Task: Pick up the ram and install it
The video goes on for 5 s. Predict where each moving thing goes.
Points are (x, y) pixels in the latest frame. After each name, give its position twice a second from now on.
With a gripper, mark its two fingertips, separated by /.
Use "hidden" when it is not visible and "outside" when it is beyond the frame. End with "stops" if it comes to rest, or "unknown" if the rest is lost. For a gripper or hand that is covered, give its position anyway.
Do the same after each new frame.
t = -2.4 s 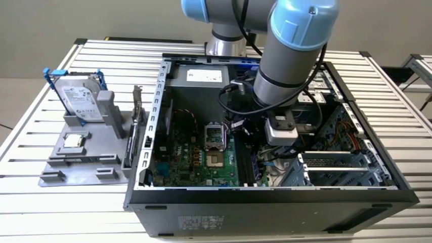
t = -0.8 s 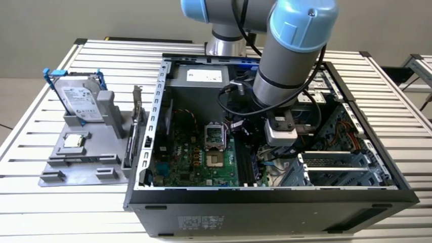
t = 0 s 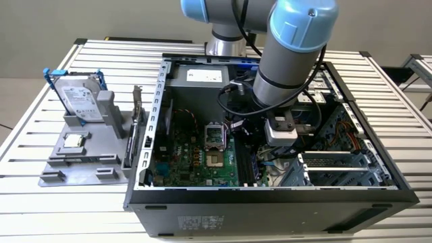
gripper: (252, 151)/(252, 151) (252, 151)/(252, 151) (252, 151)/(252, 151) (252, 151)/(252, 151) (252, 151)/(252, 151) (252, 151)/(252, 151) (252, 151)/(252, 151) (251, 152)/(251, 152) (251, 152)/(251, 152) (251, 152)/(251, 152) (236, 149)/(268, 150)

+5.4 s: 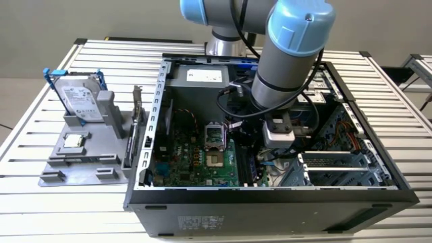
gripper: (234, 149)/(270, 149) (234, 149)/(270, 150) (234, 148)/(270, 149) (235, 145)/(272, 146) (236, 143)/(273, 143) (236, 140)/(274, 141) (237, 137)/(275, 137) (237, 133)/(277, 134) (238, 132)/(277, 132) (256, 136)/(256, 136) (256, 136)/(256, 136)

